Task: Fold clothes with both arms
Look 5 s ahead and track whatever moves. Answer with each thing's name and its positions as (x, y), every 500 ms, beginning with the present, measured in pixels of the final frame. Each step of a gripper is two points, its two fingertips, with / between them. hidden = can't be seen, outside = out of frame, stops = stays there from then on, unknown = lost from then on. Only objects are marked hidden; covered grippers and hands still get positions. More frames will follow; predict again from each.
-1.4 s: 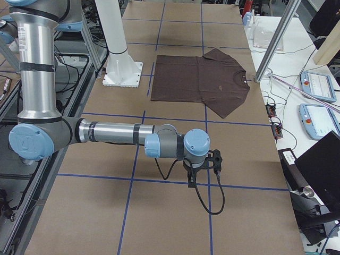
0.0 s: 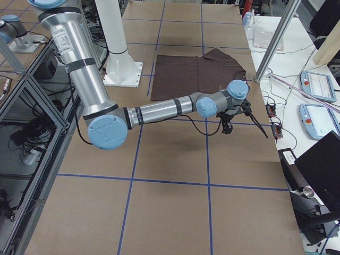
robot's left gripper: outside/(205, 1) (210, 2)/(205, 6) (210, 2)/(206, 6) (210, 2)/(206, 6) (210, 2)/(206, 6) (210, 2)/(206, 6) (211, 2)/(206, 6) (211, 2)/(206, 6) (211, 1)/(206, 6) (211, 2)/(207, 6) (212, 4)/(209, 8)
robot's right gripper: (218, 118)/(223, 132) (227, 104)/(230, 116) (224, 105)/(227, 116) (223, 109)/(225, 120) (223, 111)/(224, 121) (223, 114)/(224, 119) (223, 115)/(223, 115) (227, 96)/(227, 96) (221, 80)/(221, 80) (217, 77)/(219, 82) (220, 75)/(223, 85)

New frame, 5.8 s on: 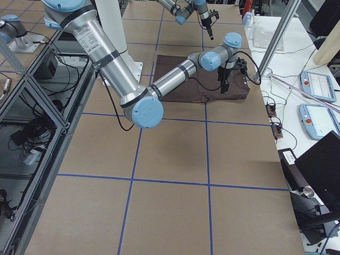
robot's left gripper: (211, 36)/(212, 41) (215, 43)/(216, 48) (216, 46)/(218, 51) (216, 47)/(218, 52) (216, 48)/(217, 53) (217, 50)/(218, 53) (218, 51)/(218, 52) (222, 53)/(222, 53) (223, 62)/(223, 62) (223, 65)/(223, 65) (223, 66)/(223, 67)

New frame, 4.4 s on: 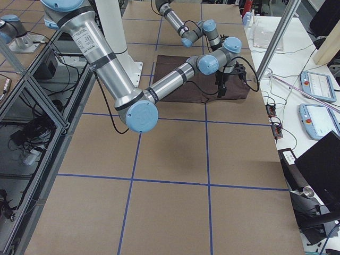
robot's left gripper: (223, 65)/(223, 65) (223, 66)/(223, 66) (221, 64)/(224, 67) (211, 59)/(213, 64) (200, 41)/(200, 46) (197, 36)/(197, 41) (197, 35)/(197, 41) (196, 35)/(197, 41) (196, 35)/(197, 41) (196, 35)/(197, 41) (187, 38)/(189, 43)
robot's right gripper: (216, 85)/(219, 97) (216, 85)/(219, 97) (216, 85)/(218, 97) (199, 85)/(200, 97) (176, 88)/(174, 99) (161, 91)/(157, 101) (157, 92)/(153, 102) (154, 94)/(150, 103) (151, 97)/(150, 100) (151, 98)/(150, 99) (152, 94)/(152, 94)

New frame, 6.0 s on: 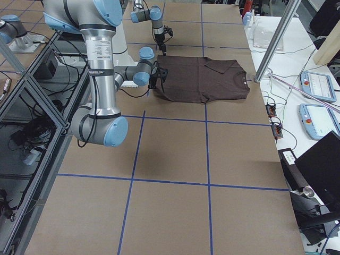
dark brown T-shirt: (201, 79) (201, 79) (201, 79) (201, 79) (201, 79) (201, 79) (199, 78) (191, 76) (182, 75) (188, 75) (194, 76)
robot's left gripper: (161, 51)/(164, 56) (160, 52)/(163, 57) (158, 53)/(161, 58) (158, 53)/(161, 58) (159, 55)/(160, 59) (159, 57)/(159, 57) (158, 52)/(158, 52) (149, 45)/(149, 45) (142, 40)/(142, 40) (161, 38)/(161, 38) (185, 42)/(185, 42)
robot's right gripper: (155, 88)/(155, 88) (155, 88)/(155, 88) (155, 88)/(155, 88) (156, 88)/(156, 88) (156, 88)/(156, 88) (156, 88)/(156, 88) (155, 85)/(155, 85) (144, 83)/(144, 83) (140, 82)/(140, 82) (164, 81)/(164, 81) (194, 83)/(194, 83)

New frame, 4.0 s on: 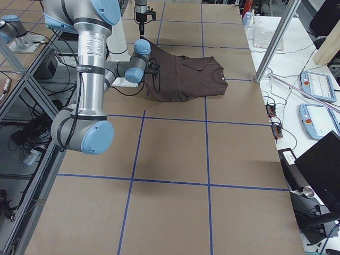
dark brown T-shirt: (182, 75) (188, 75) (195, 76) (198, 76) (200, 76) (201, 76) stops
robot's left gripper: (142, 40)/(142, 40) (161, 38)/(161, 38) (185, 42)/(185, 42) (198, 46)/(198, 46) (203, 47)/(204, 47) (208, 48)/(208, 48) (210, 47)/(210, 48) (211, 48)/(211, 48) (211, 47)/(212, 50) (210, 44)/(213, 50) (210, 43)/(213, 48)
robot's right gripper: (141, 81)/(140, 82) (165, 81)/(165, 81) (195, 83)/(195, 83) (214, 85)/(214, 86) (222, 89)/(222, 90) (223, 90)/(223, 90) (223, 91)/(223, 91) (223, 89)/(223, 90) (223, 89)/(223, 90) (218, 82)/(219, 91) (200, 83)/(200, 94)

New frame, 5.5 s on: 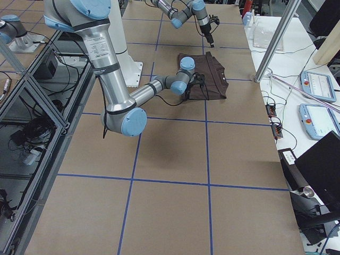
dark brown T-shirt: (203, 77) (202, 77) (202, 77) (201, 78) (184, 85) (174, 89) (170, 90) (166, 91) (166, 91) (168, 89) (172, 86)
robot's left gripper: (209, 43)/(212, 48) (209, 43)/(212, 47) (209, 43)/(212, 47) (209, 42)/(212, 47) (208, 43)/(211, 48) (207, 44)/(210, 48) (193, 50)/(197, 54) (171, 58)/(175, 63) (165, 63)/(169, 67) (168, 65)/(168, 66) (174, 63)/(174, 63)
robot's right gripper: (189, 87)/(188, 98) (186, 91)/(185, 101) (184, 96)/(183, 100) (182, 97)/(182, 97) (160, 99)/(160, 99) (132, 94)/(132, 95) (140, 82)/(138, 92) (156, 70)/(153, 82) (158, 68)/(156, 80) stops

